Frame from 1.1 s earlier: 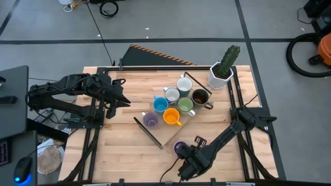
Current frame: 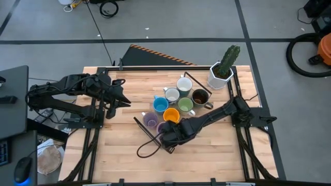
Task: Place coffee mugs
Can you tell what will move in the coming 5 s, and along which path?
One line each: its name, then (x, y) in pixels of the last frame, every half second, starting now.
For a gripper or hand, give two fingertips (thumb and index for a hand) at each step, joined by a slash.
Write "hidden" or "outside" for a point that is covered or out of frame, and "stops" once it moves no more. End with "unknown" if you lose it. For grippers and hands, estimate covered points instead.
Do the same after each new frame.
robot's right gripper: (172, 137)/(173, 135) (170, 136)/(172, 133) (169, 136)/(171, 132) (175, 133)/(178, 128) (180, 127)/(182, 124) (189, 115)/(190, 113) (204, 102)/(205, 100) (209, 98)/(209, 96) stops

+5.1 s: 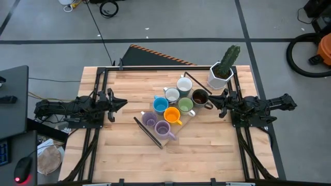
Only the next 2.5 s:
human hand: outside outside (1, 185)/(5, 172) (10, 174)/(19, 161) stops

